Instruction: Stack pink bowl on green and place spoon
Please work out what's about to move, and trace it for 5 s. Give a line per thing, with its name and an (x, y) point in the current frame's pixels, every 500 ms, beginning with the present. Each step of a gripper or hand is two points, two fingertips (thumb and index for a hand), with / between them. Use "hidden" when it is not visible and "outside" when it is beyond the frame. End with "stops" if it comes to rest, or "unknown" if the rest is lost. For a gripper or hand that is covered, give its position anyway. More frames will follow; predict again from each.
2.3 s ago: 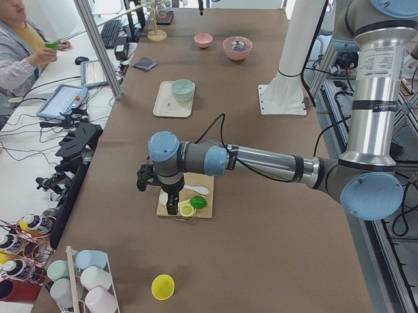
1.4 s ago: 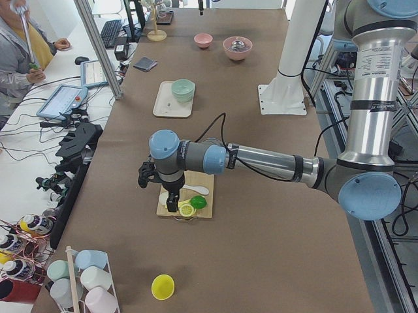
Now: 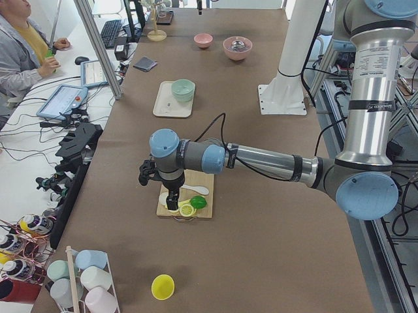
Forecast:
small pink bowl: (203, 40) (203, 40) (203, 40) (203, 40) (203, 40) (203, 40) (197, 45) (190, 50) (185, 60) (185, 77) (184, 80)
reacher stick with green handle: (56, 23) (61, 32) (64, 38) (64, 40) (64, 44) (63, 47) (62, 49) stops
hand on the left: (54, 59)/(59, 64) (56, 61)/(62, 67) (56, 62)/(61, 68) (53, 62)/(59, 68) (52, 64)/(57, 71) (51, 67)/(56, 74) (47, 70)/(51, 76) (42, 72)/(46, 78) (39, 74)/(42, 79) stops
hand on the right: (62, 43)/(68, 46) (62, 44)/(67, 46) (61, 44)/(67, 46) (61, 45)/(67, 47) (61, 45)/(67, 48) (60, 44)/(66, 48) (60, 45)/(66, 48) (60, 45)/(65, 48) (56, 48)/(61, 51) (46, 58)/(50, 61) (48, 58)/(51, 61)
robot's left gripper: (176, 208)/(180, 187) (175, 207)/(180, 186) (174, 204)/(180, 184) (175, 200)/(180, 180) (175, 198)/(180, 178) (175, 198)/(180, 178) (175, 197)/(180, 177) (176, 193)/(181, 174) (177, 187)/(183, 169) (179, 182)/(185, 165) (184, 177)/(190, 161)
robot's right gripper: (201, 15)/(200, 10) (201, 15)/(200, 10) (201, 16)/(199, 10) (200, 23)/(199, 18) (203, 33)/(202, 29) (205, 38)/(204, 34) (204, 38)/(204, 37) (194, 39)/(194, 39) (189, 58)/(189, 58) (190, 74)/(190, 74) (189, 77)/(190, 77)

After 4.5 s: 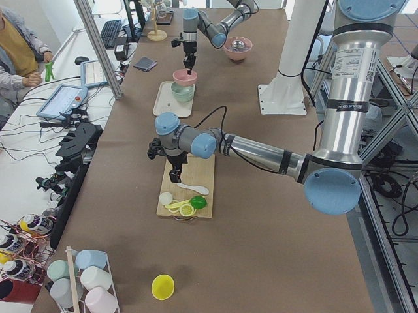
white spoon: (195, 189) (195, 189) (195, 189) (195, 189) (195, 189) (195, 189) (195, 189) (192, 185) (188, 176) (182, 133) (184, 107)
robot's left gripper: (179, 182)/(185, 165) (184, 178)/(190, 162) (185, 186)/(192, 171) (180, 188)/(186, 175) (180, 188)/(184, 180) (181, 188)/(184, 181) (181, 186)/(183, 182) (181, 186)/(182, 182) (172, 173)/(174, 170) (167, 134)/(168, 131) (174, 101)/(174, 99)
robot's right gripper: (190, 74)/(190, 74) (189, 77)/(190, 77) (187, 78)/(189, 76) (186, 76)/(192, 72) (188, 73)/(193, 69) (188, 72)/(193, 69) (188, 72)/(194, 69) (187, 61)/(192, 58) (186, 41)/(191, 39) (189, 35)/(193, 33) (197, 24)/(199, 20)

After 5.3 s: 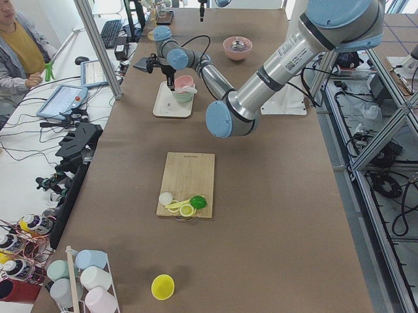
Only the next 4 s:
white spoon: (186, 90) (182, 88) (178, 87) stops
robot's left gripper: (172, 90)/(172, 88) (165, 79)/(165, 77) (166, 80)/(167, 77) (166, 95)/(166, 82) (158, 126)/(162, 111) (161, 187)/(172, 170) (171, 221)/(180, 201) (173, 229)/(180, 207) (174, 226)/(181, 204)
robot's right gripper: (203, 21)/(203, 17) (205, 21)/(204, 16) (205, 21)/(204, 16) (204, 21)/(204, 16) (204, 20)/(203, 15) (206, 18)/(204, 13) (202, 14)/(201, 9) (199, 11)/(198, 6) (199, 11)/(198, 6)

